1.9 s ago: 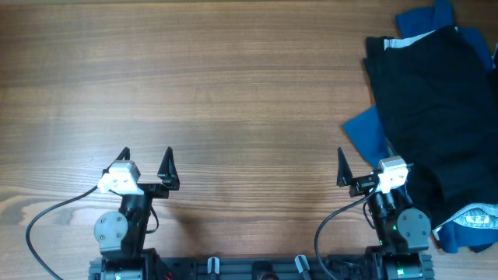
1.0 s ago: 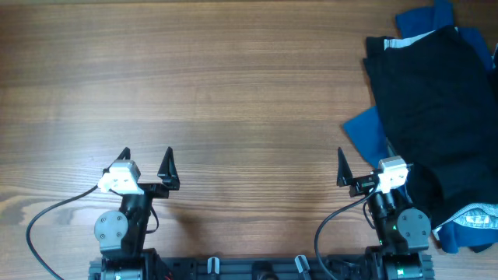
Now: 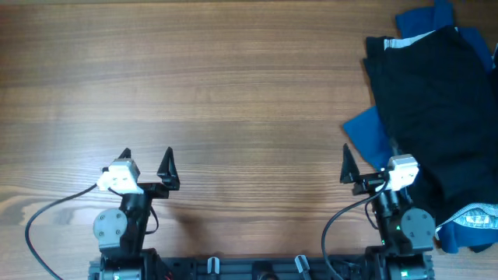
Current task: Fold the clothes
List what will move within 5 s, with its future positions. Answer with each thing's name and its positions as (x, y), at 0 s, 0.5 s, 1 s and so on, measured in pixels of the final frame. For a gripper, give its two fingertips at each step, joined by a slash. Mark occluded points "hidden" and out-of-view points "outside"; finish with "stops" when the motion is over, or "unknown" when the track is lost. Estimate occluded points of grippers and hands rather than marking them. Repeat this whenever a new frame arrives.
black shorts: (440, 123) (440, 123) (440, 123) (440, 123) (440, 123) (438, 122) (428, 118) (398, 122) (380, 126) (376, 127) (296, 125)
robot's left gripper: (129, 149)/(168, 148) (123, 132)/(162, 124) (123, 130)/(162, 121) (123, 130)/(162, 121) (123, 130)/(162, 121) (123, 130)/(162, 121) (123, 130)/(162, 121) (123, 129)/(162, 120) (188, 133)/(213, 126) (270, 168)/(287, 161) (251, 160)/(251, 160)
robot's right gripper: (347, 144)/(390, 139) (346, 122)/(388, 120) (387, 140)/(422, 151) (393, 154)/(416, 162) (395, 158)/(416, 165) (404, 163)/(404, 163) (360, 128)/(360, 128) (251, 118)/(274, 115) (301, 101)/(337, 102) (322, 109)/(363, 118) (327, 110)/(368, 120)

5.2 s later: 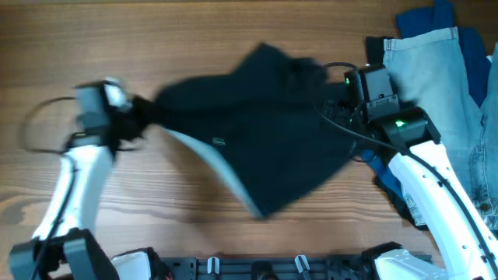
black shorts: (265, 124) (228, 121) (227, 121) (208, 131) (203, 132) (209, 131) (211, 131) (213, 131) (216, 131) (218, 128) (220, 125)
robot's left gripper: (159, 110)/(162, 107) (168, 170)/(190, 143) (209, 193)/(212, 191) (133, 179)/(133, 179) (124, 183)/(124, 183) (124, 182)/(124, 182) (122, 180)/(122, 180) (118, 189)/(127, 172) (115, 196)/(130, 168) stops
robot's right gripper: (327, 110)/(368, 120) (322, 111)/(361, 121) (319, 116)/(358, 126) (300, 102)/(334, 104) (264, 95)/(283, 94) (304, 53)/(317, 55) (296, 64)/(308, 66) (299, 100)/(319, 105) (276, 40)/(300, 36) (269, 54)/(270, 54) (298, 47)/(321, 51)

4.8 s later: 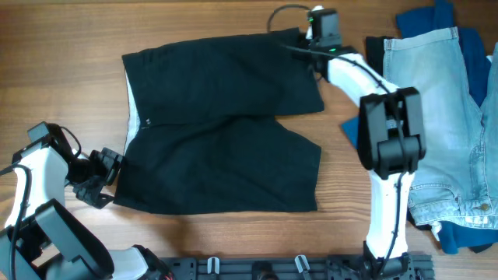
black shorts: (220, 125) (220, 125) (220, 125) (220, 125) (220, 125) (220, 125) (220, 117) (225, 107) (212, 103) (205, 98) (209, 95)
robot's left gripper: (115, 196)/(130, 167) (116, 201)/(134, 168) (123, 215)/(143, 180) (130, 214)/(147, 180) (132, 215)/(149, 181) (135, 222)/(150, 191) (145, 212)/(145, 212) (118, 168)/(118, 168) (92, 104)/(92, 104) (114, 73)/(127, 59) (100, 115)/(118, 88)
robot's right gripper: (302, 42)/(306, 43) (310, 81)/(347, 90) (284, 164)/(319, 181) (289, 203)/(309, 226) (305, 201)/(308, 205) (308, 200)/(308, 200) (310, 199)/(310, 199) (333, 134)/(333, 134) (295, 49)/(295, 49) (271, 35)/(305, 39) (268, 89)/(300, 94)

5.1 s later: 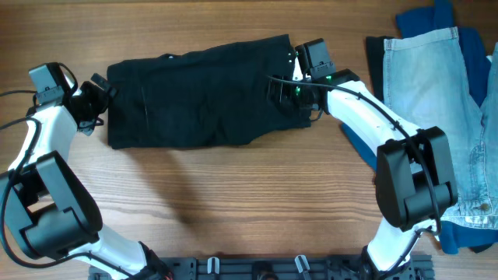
black shorts: (209, 95) (214, 93) (210, 100) (202, 109) (215, 118) (228, 121) (232, 124) (234, 126) (232, 131) (245, 131) (247, 131)
robot's left gripper: (97, 115)/(116, 87) (132, 110)/(133, 108) (127, 100)/(128, 99) (155, 81)/(156, 80) (175, 94)/(175, 94) (206, 93)/(206, 93) (238, 95)/(250, 92) (185, 51)/(201, 46) (185, 95)/(204, 88) (193, 156)/(206, 149) (191, 90)/(219, 81)
robot's right gripper: (265, 93)/(297, 98) (263, 90)/(290, 97) (248, 80)/(249, 80) (184, 154)/(185, 154) (262, 114)/(265, 114) (282, 149)/(284, 149) (282, 151)/(282, 151) (307, 81)/(309, 81) (257, 156)/(257, 156) (299, 108)/(303, 109) (297, 84)/(309, 85)

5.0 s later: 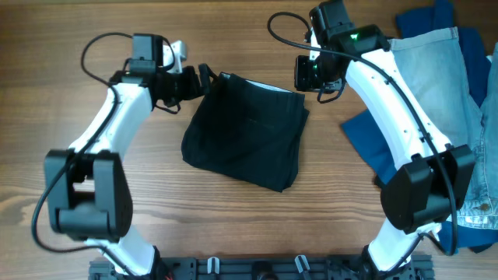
black shorts: (247, 131) (253, 133) (152, 86) (79, 100) (79, 104) (74, 106) (64, 108) (55, 109) stops
robot's left gripper: (191, 90)/(219, 81) (220, 117)/(225, 116) (109, 88)/(110, 87) (54, 132)/(56, 121) (55, 115)/(60, 98) (141, 79)/(141, 79) (132, 80)/(134, 79) (90, 77)/(104, 69) (144, 70)/(175, 63) (158, 91)/(196, 88) (136, 118)/(180, 109)
robot's right gripper: (297, 84)/(309, 85) (296, 85)/(309, 86) (297, 87)/(309, 89) (297, 88)/(310, 90) (297, 89)/(310, 90) (298, 91)/(311, 93) (299, 94)/(312, 95) (299, 94)/(312, 96) (282, 71)/(315, 75) (299, 77)/(336, 83) (322, 71)/(367, 77)

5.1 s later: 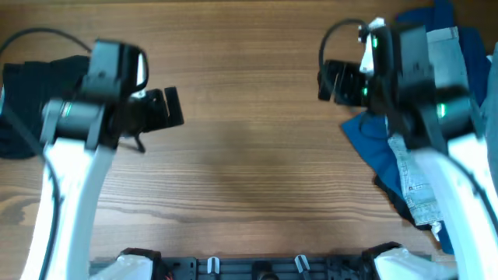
robot's left gripper: (131, 117)/(176, 109) (124, 158)/(168, 151) (124, 161)/(169, 153) (124, 161)/(169, 153) (124, 161)/(169, 153) (124, 161)/(169, 153) (124, 161)/(169, 153) (124, 161)/(169, 153) (120, 164)/(165, 157) (132, 160)/(172, 156) (136, 148)/(177, 150)
robot's right gripper: (321, 76)/(366, 81) (319, 118)/(361, 119) (311, 124)/(351, 126) (341, 129)/(385, 127) (353, 141)/(399, 136) (340, 149)/(384, 139) stops

